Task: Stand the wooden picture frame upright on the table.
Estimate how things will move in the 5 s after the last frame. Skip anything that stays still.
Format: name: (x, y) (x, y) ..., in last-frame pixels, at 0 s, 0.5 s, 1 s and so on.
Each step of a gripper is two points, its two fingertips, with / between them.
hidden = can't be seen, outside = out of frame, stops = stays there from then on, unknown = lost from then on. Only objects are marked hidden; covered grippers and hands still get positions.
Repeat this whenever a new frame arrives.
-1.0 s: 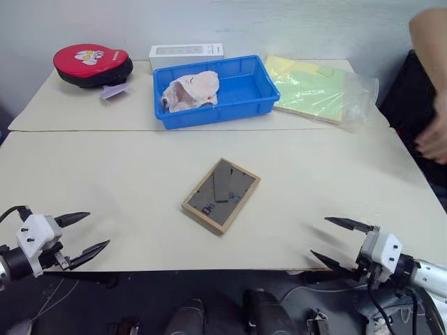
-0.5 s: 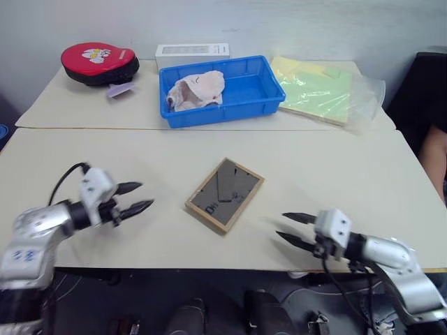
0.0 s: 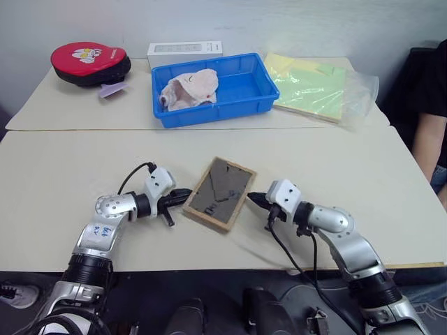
wooden picture frame: (220, 194) (224, 195) (220, 194) (218, 189) (217, 180) (215, 176) (211, 181) (209, 187) (212, 186) (214, 167) (242, 143)
left gripper: (192, 191)/(192, 194) (193, 206)/(196, 210) (200, 211)/(205, 208) (209, 209)/(212, 206) (212, 205)/(216, 205) (212, 205)/(216, 206) (209, 208)/(212, 208) (206, 209)/(209, 206) (209, 204)/(212, 200) (172, 188)/(174, 178) (156, 180)/(169, 202)
right gripper: (247, 194)/(247, 196) (251, 191)/(251, 193) (246, 200)/(246, 202) (241, 195)/(238, 201) (233, 173)/(225, 190) (227, 168)/(218, 193) (240, 170)/(233, 204) (252, 165)/(247, 197) (230, 172)/(229, 187) (237, 161)/(233, 174) (249, 163)/(245, 170)

